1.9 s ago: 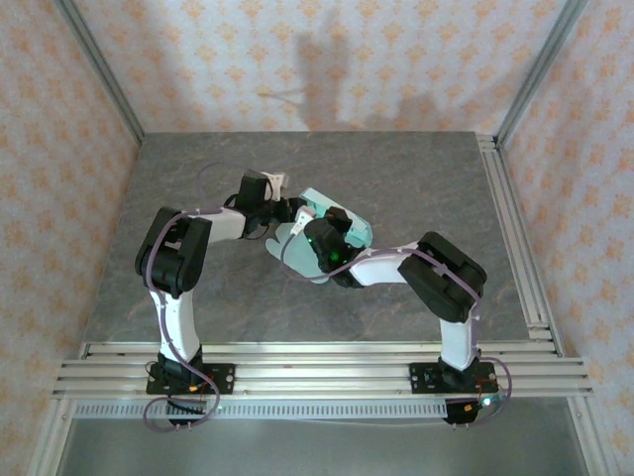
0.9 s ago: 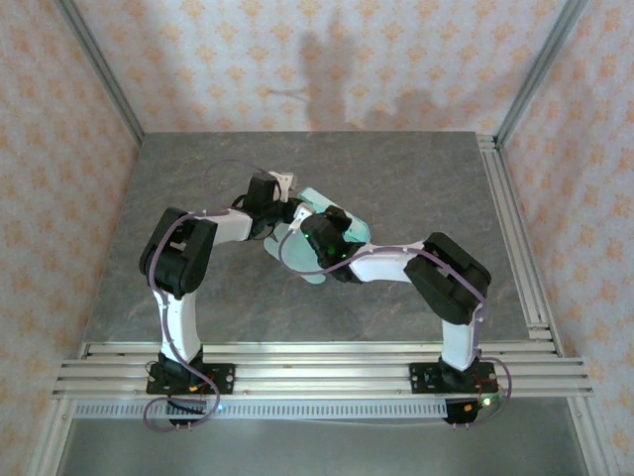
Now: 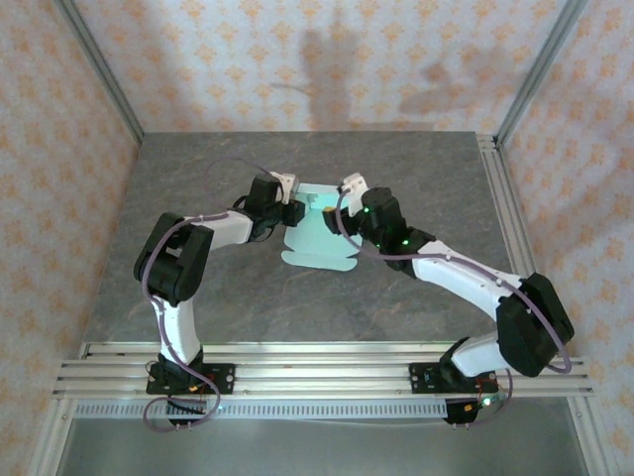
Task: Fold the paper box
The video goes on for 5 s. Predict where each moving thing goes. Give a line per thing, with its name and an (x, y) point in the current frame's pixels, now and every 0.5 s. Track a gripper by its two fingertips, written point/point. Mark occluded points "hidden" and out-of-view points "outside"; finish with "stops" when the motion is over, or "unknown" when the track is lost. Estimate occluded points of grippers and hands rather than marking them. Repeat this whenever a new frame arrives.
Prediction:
mint green paper box: (327, 222) (327, 223) (314, 235) (307, 245) (313, 246) (312, 246) (311, 245) (310, 244) (310, 243) (318, 253) (318, 262)
robot's left gripper: (298, 207)/(303, 208) (296, 206)/(300, 207) (295, 208)/(299, 209) (295, 216)/(300, 217) (300, 217)/(304, 218) (298, 217)/(306, 219) (294, 224)/(304, 227) (296, 217)/(306, 220) (302, 209)/(307, 210) (301, 220)/(305, 221) (301, 231)/(310, 234)
robot's right gripper: (327, 210)/(347, 199) (331, 157)/(350, 154) (313, 188)/(326, 186) (314, 205)/(324, 205) (307, 207)/(318, 209) (308, 209)/(318, 211) (309, 208)/(318, 210) (310, 206)/(319, 209) (312, 205)/(321, 209) (312, 213)/(320, 217) (313, 224)/(322, 228)

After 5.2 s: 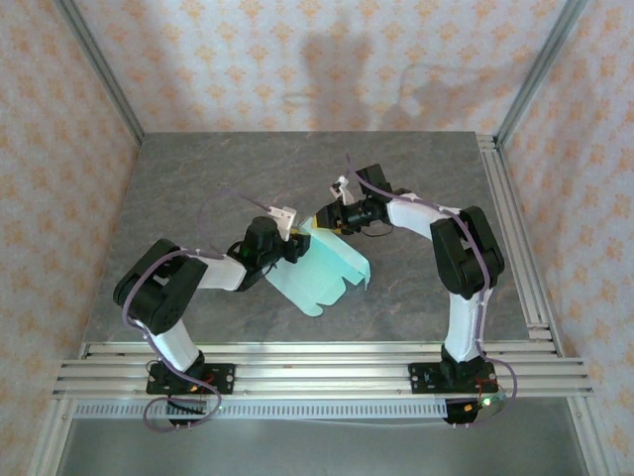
robot's left gripper: (298, 231)/(309, 235) (299, 230)/(309, 235) (299, 234)/(308, 239) (303, 235)/(308, 238) (305, 237)/(307, 238) (309, 237)/(311, 238) (318, 229)/(319, 230) (318, 227)/(319, 228) (307, 236)/(308, 237) (302, 238)/(303, 239) (296, 241)/(302, 244)
robot's right gripper: (313, 226)/(321, 229) (313, 228)/(320, 231) (311, 231)/(318, 235) (309, 233)/(317, 236) (309, 231)/(317, 234) (332, 209)/(341, 214) (324, 228)/(332, 232) (326, 225)/(335, 228) (323, 218)/(335, 223) (310, 229)/(322, 234) (311, 232)/(322, 236)

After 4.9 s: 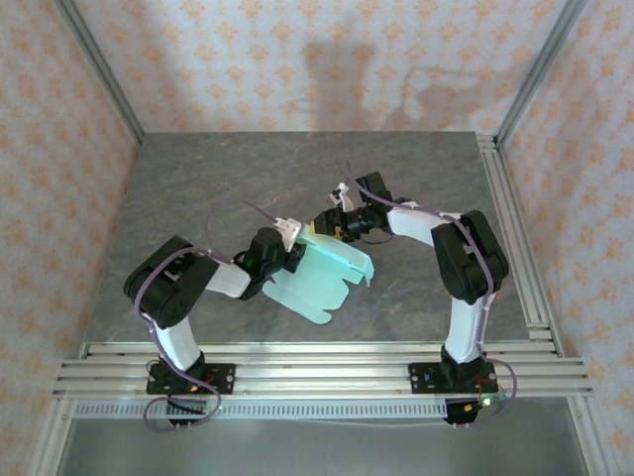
mint green paper box: (316, 273) (316, 273) (316, 273) (317, 271) (319, 268) (318, 265) (315, 258) (316, 241) (317, 225) (317, 211) (316, 199)
robot's left gripper: (297, 239)/(303, 243) (296, 240)/(301, 243) (299, 237)/(302, 239) (301, 237)/(303, 238) (301, 234)/(302, 235) (304, 229)/(306, 230) (304, 230)/(305, 231) (299, 227)/(301, 227) (293, 210)/(295, 210) (297, 192)/(298, 192) (297, 190)/(298, 190)
robot's right gripper: (311, 232)/(322, 236) (311, 232)/(322, 236) (311, 232)/(322, 236) (312, 230)/(323, 234) (331, 206)/(343, 213) (317, 223)/(329, 227) (313, 226)/(325, 229) (322, 217)/(335, 221) (374, 198)/(387, 208) (355, 189)/(363, 196) (346, 185)/(352, 190)

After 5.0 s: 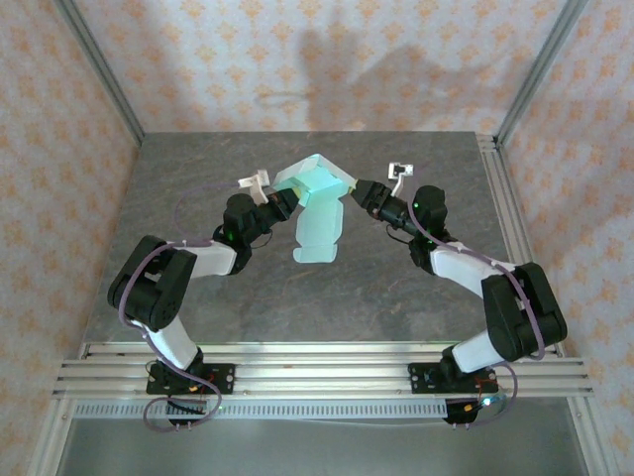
mint green paper box: (316, 199) (317, 198) (318, 201) (318, 207) (317, 205) (313, 206) (302, 210) (292, 214) stops
robot's left gripper: (297, 190)/(298, 190) (296, 192)/(297, 191) (295, 193)/(295, 192) (291, 194)/(292, 194) (289, 194)/(291, 194) (284, 192)/(285, 192) (262, 197)/(264, 196) (259, 202)/(260, 201) stops
robot's right gripper: (346, 185)/(352, 190) (348, 189)/(355, 194) (342, 189)/(346, 192) (344, 195)/(344, 195) (342, 195)/(344, 196) (346, 191)/(355, 196) (321, 158)/(339, 158) (284, 163)/(300, 160) (292, 169)/(304, 169) (294, 172)/(299, 172) (291, 173)/(300, 173)

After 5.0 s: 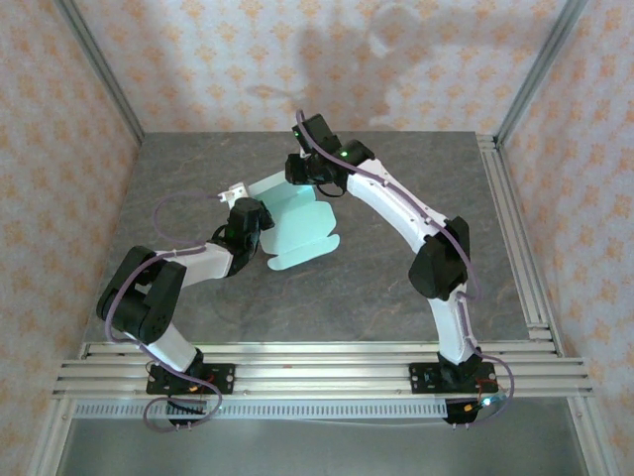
mint green paper box: (291, 216) (291, 217) (300, 213) (309, 218) (307, 219) (305, 220) (306, 217) stops
robot's left gripper: (257, 205)/(259, 204) (257, 205)/(259, 205) (265, 204)/(267, 204) (281, 205)/(282, 205) (283, 203)/(285, 203) (281, 204)/(282, 204) (280, 205)/(281, 204) stops
robot's right gripper: (291, 173)/(300, 173) (289, 173)/(301, 173) (336, 161)/(349, 161) (347, 173)/(354, 172) (325, 194)/(331, 191) (319, 199)/(326, 194) (318, 191)/(325, 186) (319, 188)/(323, 185) (320, 186)/(323, 183) (317, 184)/(322, 180) (321, 180)/(323, 178)

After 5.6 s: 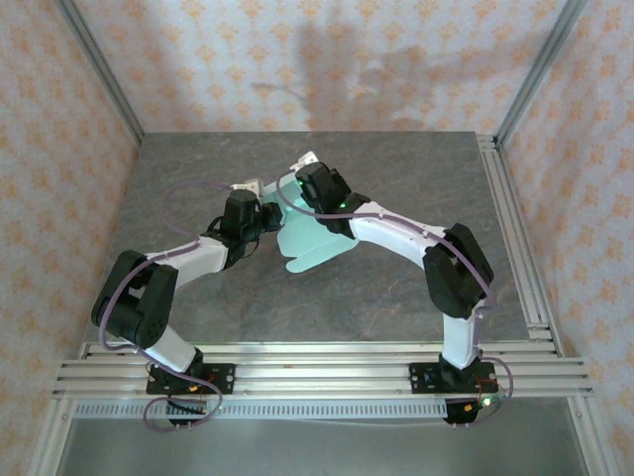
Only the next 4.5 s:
mint green paper box: (310, 215) (310, 215) (309, 213) (307, 219) (301, 203) (295, 186) (293, 185) (284, 181) (278, 181) (290, 173)
robot's left gripper: (277, 208)/(278, 208) (277, 208)/(279, 207) (277, 205)/(279, 204) (281, 205)/(282, 204) (276, 199)/(278, 198) (274, 201)/(274, 200) (275, 202)/(275, 201) (277, 203)/(278, 201) (277, 207)/(278, 200) (274, 217)/(279, 195)
robot's right gripper: (324, 179)/(325, 178) (324, 178)/(326, 178) (321, 176)/(326, 173) (309, 195)/(330, 181) (334, 194)/(359, 187) (323, 213)/(348, 213) (313, 203)/(322, 203) (306, 206)/(307, 206) (307, 203)/(307, 203) (317, 195)/(317, 195)

